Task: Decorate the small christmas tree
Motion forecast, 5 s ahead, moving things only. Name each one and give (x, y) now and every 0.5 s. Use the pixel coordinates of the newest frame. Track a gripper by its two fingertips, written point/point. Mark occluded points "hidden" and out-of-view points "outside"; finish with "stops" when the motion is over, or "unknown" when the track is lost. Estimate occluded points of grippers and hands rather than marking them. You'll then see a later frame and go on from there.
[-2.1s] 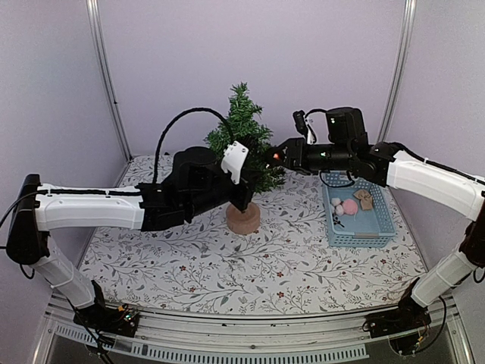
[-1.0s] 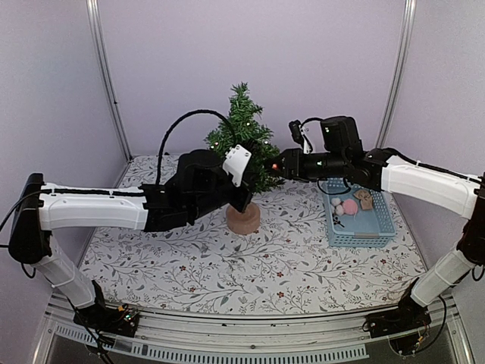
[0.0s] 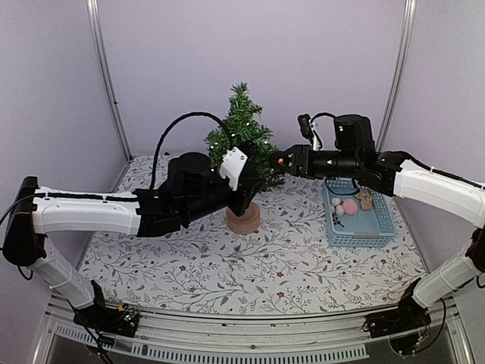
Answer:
shiny red bauble: (280, 162) (280, 162) (279, 163) (275, 167) (275, 171) (275, 173) (271, 181) (263, 197) (264, 197) stops
robot's left gripper: (257, 174)/(265, 181) (260, 174)/(267, 179) (258, 177)/(262, 180) (258, 177)/(260, 179) (256, 174)/(258, 175) (256, 175)/(258, 177) (254, 176)/(260, 180) (245, 181)/(255, 189) (198, 173)/(209, 178) (164, 182)/(172, 179) (190, 196)/(195, 192)
robot's right gripper: (271, 162)/(281, 164) (271, 163)/(281, 165) (270, 164)/(279, 166) (267, 168)/(277, 170) (265, 166)/(274, 169) (267, 176)/(277, 178) (271, 171)/(282, 175) (273, 170)/(286, 174) (297, 166)/(309, 172) (300, 204)/(309, 211) (277, 218)/(284, 226)

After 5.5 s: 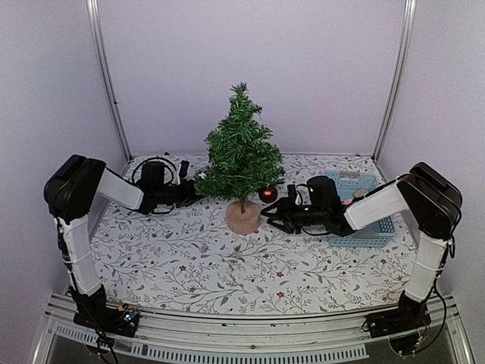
shiny red bauble: (268, 194) (268, 193) (268, 192) (274, 186) (279, 171) (277, 160) (284, 171) (283, 170) (281, 170) (278, 171) hidden
robot's left gripper: (206, 194)/(210, 191) (217, 201)/(220, 198) (224, 203)/(227, 200) (228, 205)/(231, 204) (225, 217)/(228, 215) (232, 224)/(234, 223) (223, 227)/(226, 225) (213, 213)/(218, 210) (223, 202)/(227, 200) (226, 210)/(229, 208) (226, 220)/(228, 219)
robot's right gripper: (262, 213)/(268, 221) (257, 215)/(262, 222) (256, 216)/(260, 222) (256, 214)/(259, 220) (256, 205)/(259, 210) (252, 198)/(255, 204) (259, 201)/(264, 210) (270, 199)/(275, 208) (257, 211)/(262, 218) (256, 211)/(260, 216) (251, 200)/(255, 206)

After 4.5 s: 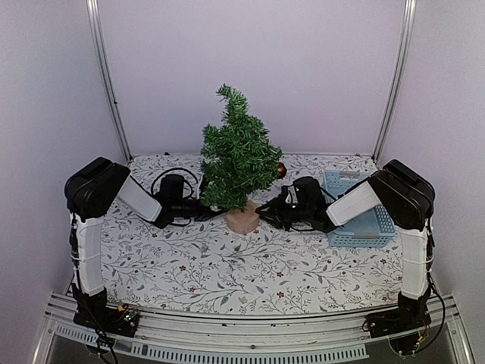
robot's left gripper: (226, 210)/(229, 208) (226, 220)/(228, 219) (223, 223)/(226, 220) (204, 212)/(208, 208) (166, 184)/(173, 179) (152, 163)/(161, 161) (156, 165)/(165, 163) (157, 166)/(166, 164) (158, 168)/(168, 166) stops
robot's right gripper: (256, 211)/(260, 216) (251, 200)/(255, 206) (257, 195)/(262, 204) (274, 175)/(279, 184) (302, 150)/(308, 159) (334, 166)/(345, 171) (341, 197)/(351, 198) (350, 205)/(358, 205) (349, 220)/(357, 223) (350, 179)/(362, 180) (348, 201)/(360, 194)

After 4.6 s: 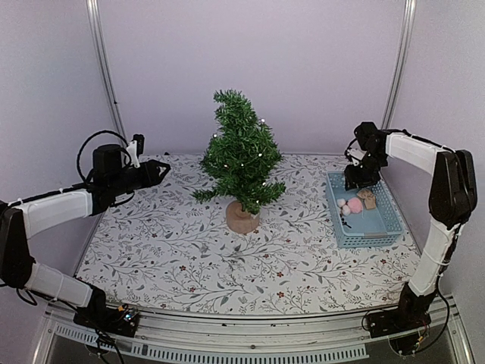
pink pom-pom ornament: (355, 206) (354, 207) (355, 205) (359, 200) (354, 166) (345, 124) (319, 116) (308, 117) (301, 119) (298, 123) hidden
robot's left gripper: (160, 170)/(169, 167) (161, 168)/(170, 166) (161, 168)/(170, 165) (158, 166)/(170, 163) (131, 154)/(150, 145) (169, 123)/(190, 131) (270, 146)/(285, 168) (286, 146)/(298, 159) (291, 146)/(297, 153) (295, 147)/(295, 147) (292, 148)/(292, 148)
robot's right gripper: (347, 188)/(360, 186) (347, 204)/(359, 197) (348, 212)/(356, 208) (353, 203)/(361, 201) (351, 179)/(359, 180) (337, 120)/(341, 124) (310, 112)/(310, 116) (296, 113)/(292, 116) (294, 114)/(289, 118) (289, 119)/(285, 122) (296, 135)/(290, 143)

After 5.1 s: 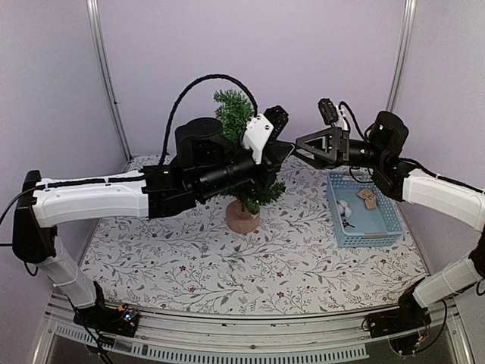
pink pom-pom ornament: hidden (259, 188) (268, 178) (284, 174) (287, 172) (284, 169) (284, 167) (282, 165) (281, 163) (283, 155) (285, 146)
robot's left gripper: (294, 148)/(294, 148) (288, 154)/(288, 154) (288, 145)/(288, 145) (289, 134)/(289, 134) (290, 131)/(290, 131) (290, 129)/(290, 129) (289, 127)/(289, 127) (287, 126)/(287, 126) (277, 137)/(277, 137) (258, 163)/(264, 171) (248, 176)/(257, 191)
robot's right gripper: (298, 142)/(291, 150) (304, 168)/(293, 167) (292, 185)/(283, 177) (291, 185)/(282, 177) (288, 180)/(282, 173) (285, 174)/(279, 166) (283, 175)/(276, 166) (280, 173)/(275, 167) (278, 168)/(276, 165) (280, 161)/(279, 158) (281, 151)/(280, 147)

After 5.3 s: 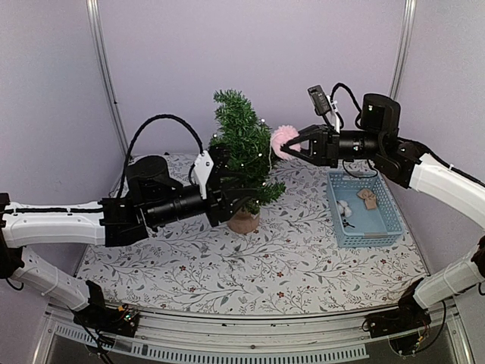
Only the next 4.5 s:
pink pom-pom ornament: (286, 142) (286, 141) (286, 140) (285, 141) (284, 141) (266, 145) (251, 149) (252, 152) (255, 158) (255, 162)
robot's left gripper: (246, 176)/(256, 191) (255, 170)/(263, 180) (264, 165)/(270, 172) (267, 167)/(270, 171) (266, 166)/(266, 166) (221, 156)/(221, 156) (206, 160)/(206, 160) (212, 163)/(212, 163) (220, 177)/(220, 177) (235, 187)/(235, 187)
robot's right gripper: (281, 147)/(281, 144) (282, 145)/(281, 142) (282, 145)/(281, 142) (281, 146)/(280, 143) (281, 146)/(280, 144) (267, 147)/(267, 145) (248, 156)/(250, 154) (246, 157)/(251, 156) (248, 163)/(253, 162) (250, 167)/(255, 165)

